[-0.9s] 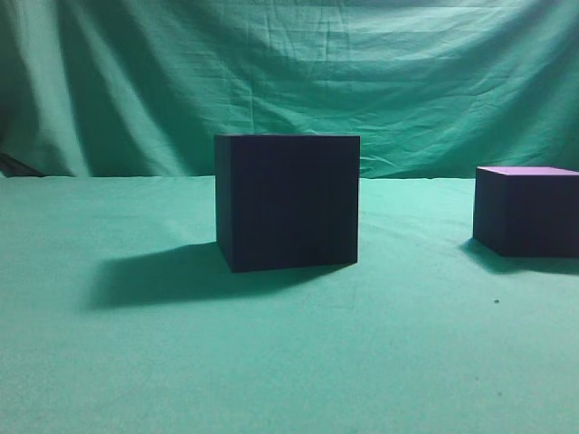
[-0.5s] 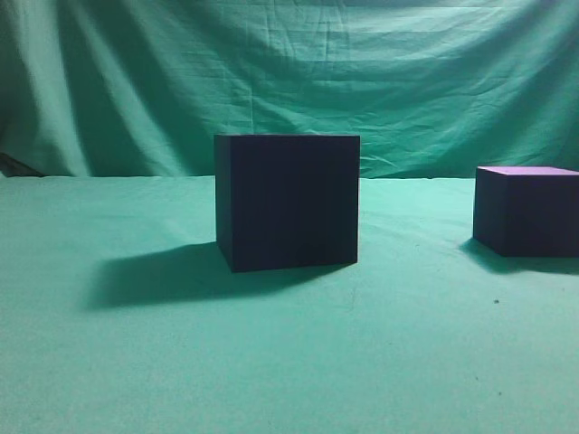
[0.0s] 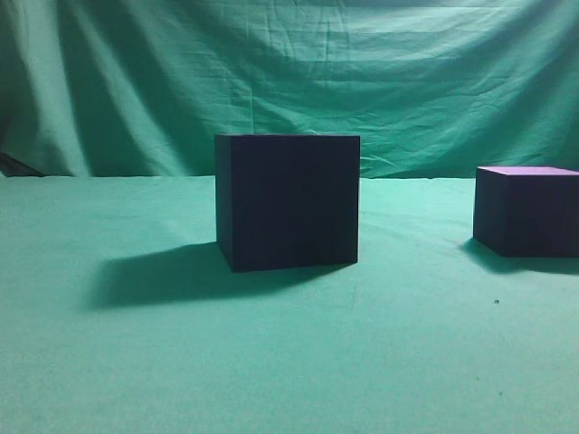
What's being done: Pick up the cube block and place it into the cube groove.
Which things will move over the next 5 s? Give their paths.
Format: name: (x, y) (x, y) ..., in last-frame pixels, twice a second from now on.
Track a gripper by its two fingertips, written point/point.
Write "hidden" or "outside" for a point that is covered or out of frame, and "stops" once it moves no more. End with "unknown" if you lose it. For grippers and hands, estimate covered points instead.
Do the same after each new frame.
small purple cube: (531, 211) (531, 211) (531, 211) (531, 211) (531, 211) (529, 211) (519, 192) (368, 20) (271, 59) (272, 82) (272, 89)
black robot gripper: outside outside outside outside (493, 137)/(565, 136) (490, 172)/(567, 170) (490, 185)/(569, 182) outside (226, 34)/(313, 27) (225, 58)/(314, 51) (225, 65)/(315, 58)

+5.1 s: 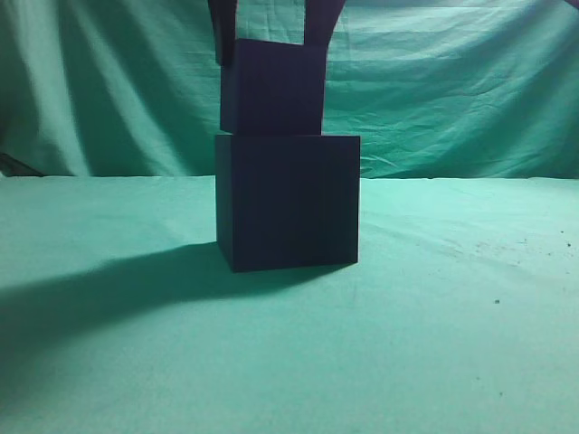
small purple cube: (272, 89) (291, 93) (294, 125) hidden hidden hidden hidden hidden hidden hidden hidden
black robot gripper: (225, 65)/(316, 58) (243, 69)/(331, 61) (244, 100)/(335, 91) (231, 104)/(348, 92) outside outside outside outside outside outside outside

